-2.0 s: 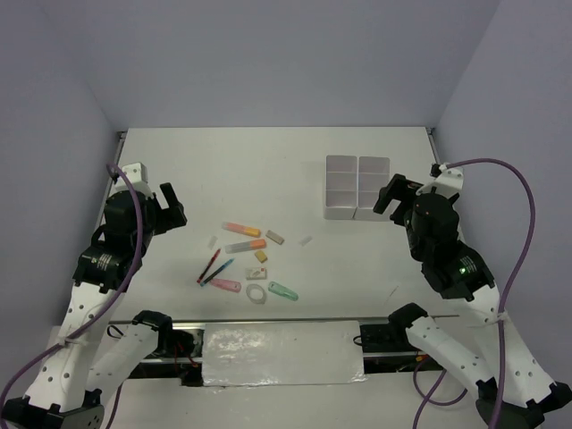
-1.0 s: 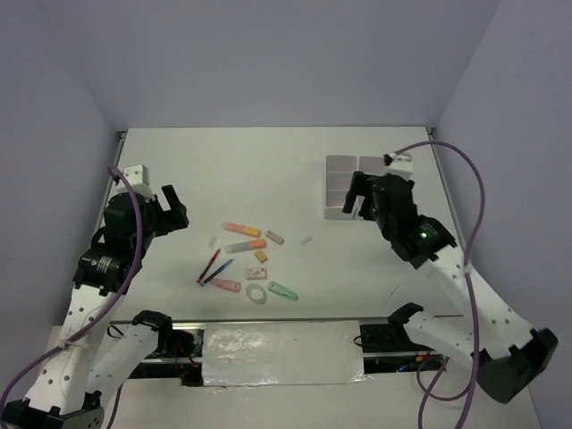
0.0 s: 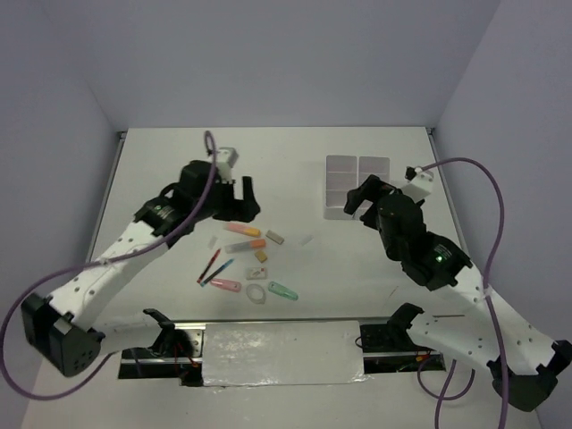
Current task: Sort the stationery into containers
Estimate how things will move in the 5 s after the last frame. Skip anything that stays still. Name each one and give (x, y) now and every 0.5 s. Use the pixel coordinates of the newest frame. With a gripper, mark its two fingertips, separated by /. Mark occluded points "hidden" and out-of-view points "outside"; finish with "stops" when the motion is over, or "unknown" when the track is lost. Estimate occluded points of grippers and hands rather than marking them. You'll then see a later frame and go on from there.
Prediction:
robot's left gripper: (229, 205)/(258, 209) (303, 230)/(325, 241) (298, 231)/(312, 242) (300, 236)/(310, 244) (306, 239)/(309, 242) (296, 232)/(300, 235) (194, 168)/(200, 167) (139, 203)/(145, 200) (129, 203)/(135, 200) (134, 206)/(140, 204) (133, 206)/(140, 204)
robot's right gripper: (350, 192)/(380, 204) (374, 202)/(405, 213) (383, 204)/(414, 215) (382, 205)/(413, 216) (381, 206)/(413, 216) (376, 208)/(408, 217) (290, 220)/(318, 220) (202, 222)/(230, 229) (195, 241)/(218, 246) (197, 253)/(216, 257) (201, 259)/(216, 262)

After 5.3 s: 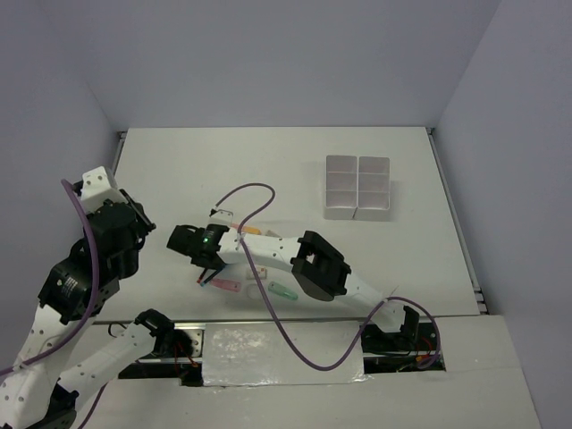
red pen: (209, 265) (207, 265) (207, 265) (211, 262) (238, 248) (265, 241) (270, 252) (261, 252) (253, 241) (251, 235) (250, 232)
clear pen cap: hidden hidden hidden hidden hidden (186, 189) (232, 189) (240, 190) (240, 192) stops
robot's left gripper: (133, 206)/(140, 203) (131, 207)/(137, 204) (129, 207)/(135, 204) (131, 207)/(138, 205) (138, 205)/(144, 203) (185, 190)/(190, 189) (241, 190)/(243, 191) (237, 189)/(238, 192) (239, 191)/(240, 193) stops
robot's right gripper: (203, 260)/(214, 262) (204, 262)/(213, 264) (209, 265)/(210, 265) (209, 263)/(211, 263) (219, 251)/(220, 252) (269, 237)/(270, 237) (272, 251)/(272, 250) (258, 252)/(259, 251) (252, 240)/(252, 239) (251, 232)/(251, 231) (250, 231)/(250, 230)

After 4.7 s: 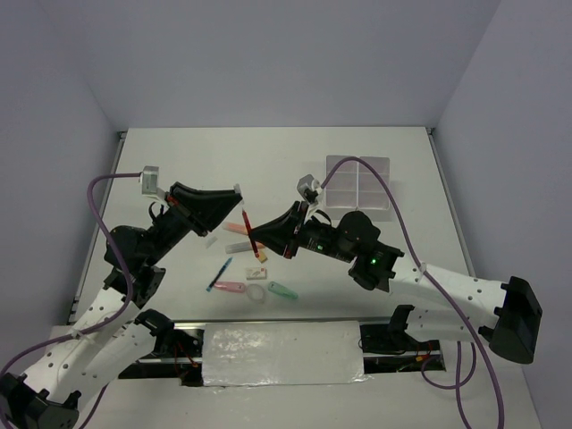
red pen: (250, 232) (250, 232) (252, 229) (253, 226) (255, 226) (255, 226) (256, 227) (254, 225) (252, 224) (249, 222) (252, 198)
clear pen cap: (239, 194) (241, 197) (242, 198) (245, 199) (247, 199) (247, 199) (248, 200) (246, 199) (244, 197) (242, 195) (251, 172)
robot's left gripper: (238, 193)/(239, 195) (241, 196)/(242, 198) (242, 197)/(243, 199) (244, 198)/(246, 200) (247, 199)/(248, 201) (248, 199)/(249, 201) (249, 200)/(250, 203) (248, 200)/(250, 203) (246, 198)/(247, 201) (245, 197)/(246, 200) (229, 186)/(246, 201)
robot's right gripper: (250, 232)/(250, 231) (250, 230)/(250, 229) (252, 227)/(252, 226) (253, 226)/(253, 225) (254, 224)/(254, 224) (254, 223)/(255, 223) (256, 224)/(256, 224) (256, 223)/(257, 222) (253, 221)/(253, 220) (250, 220)/(250, 219) (249, 201)/(249, 200)

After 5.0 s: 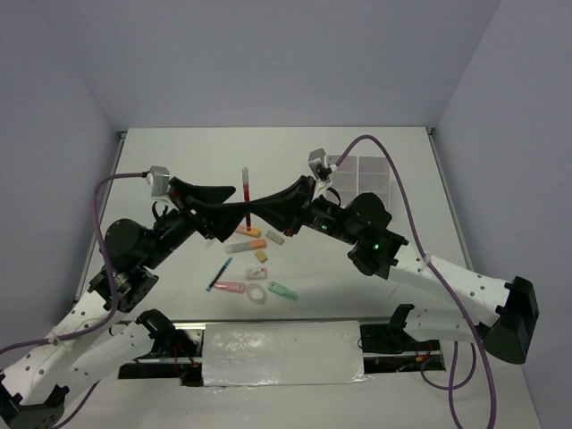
red pen: (247, 203) (304, 151) (338, 138) (291, 148) (276, 145) stops
clear pen cap: (245, 176) (305, 131) (338, 121) (296, 161) (292, 148) stops
robot's left gripper: (234, 189)/(250, 203) (186, 199)/(215, 200) (173, 227)/(204, 234) (181, 228)/(210, 238) (181, 227)/(211, 237) (171, 221)/(204, 225) (173, 216)/(205, 212) (198, 196)/(226, 188) (237, 146)/(261, 136) (270, 121)/(292, 121) (269, 133)/(290, 139)
robot's right gripper: (248, 203)/(249, 202) (306, 149)/(306, 148) (338, 137)/(338, 137) (334, 142)/(334, 142) (334, 144)/(335, 144) (317, 134)/(334, 125) (289, 94)/(312, 84) (283, 125)/(303, 116) (314, 110)/(343, 94) (329, 183)/(354, 166) (339, 196)/(364, 176)

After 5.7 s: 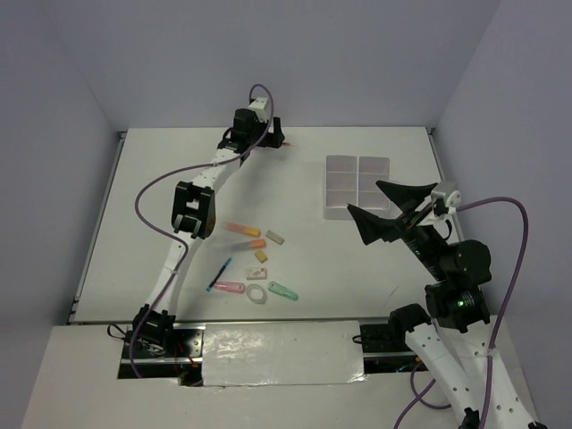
red pen: (276, 142) (276, 142) (280, 148) (284, 155) (283, 158) (278, 170) (272, 149) (290, 162) (297, 171) (299, 175) (301, 173)
clear pen cap: (292, 145) (292, 145) (294, 145) (296, 146) (292, 146) (285, 156) (278, 131) (298, 142) (306, 151) stops
robot's left gripper: (262, 133)/(283, 137) (265, 141)/(286, 142) (272, 152)/(292, 156) (270, 158)/(283, 161) (276, 162)/(279, 163) (273, 171)/(275, 172) (265, 155)/(268, 156) (282, 179)/(285, 181) (284, 191)/(287, 192) (288, 196)/(291, 198) (279, 191)/(297, 203)
robot's right gripper: (349, 202)/(376, 180) (353, 201)/(381, 180) (356, 203)/(385, 181) (358, 206)/(387, 183) (359, 208)/(388, 184) (356, 199)/(384, 179) (340, 186)/(366, 176) (323, 162)/(343, 162) (305, 166)/(318, 164) (296, 167)/(303, 166) (296, 164)/(297, 163)

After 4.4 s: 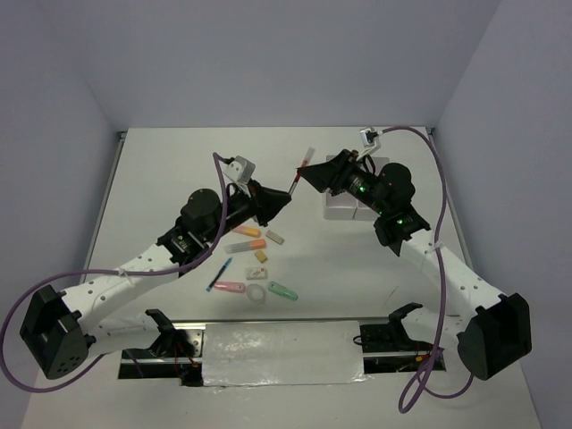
red pen: (299, 175) (298, 177) (320, 153) hidden hidden hidden hidden hidden hidden hidden hidden
clear pen cap: (308, 156) (305, 156) (327, 135) (340, 131) (342, 131) (341, 137) hidden hidden hidden hidden hidden
robot's left gripper: (287, 194)/(290, 196) (288, 196)/(290, 198) (247, 190)/(276, 196) (227, 210)/(256, 216) (235, 214)/(262, 222) (235, 215)/(263, 223) (234, 214)/(261, 222) (209, 214)/(240, 210) (206, 245)/(233, 240) (210, 263)/(232, 260) (210, 269)/(228, 267)
robot's right gripper: (299, 168)/(307, 168) (296, 164)/(296, 164) (319, 139)/(321, 139) (338, 137)/(340, 137) (339, 135)/(341, 134) (338, 140)/(342, 139) (330, 142)/(350, 137) (311, 111)/(344, 105) (308, 187)/(336, 177) (309, 202)/(334, 190) (309, 205)/(334, 191)

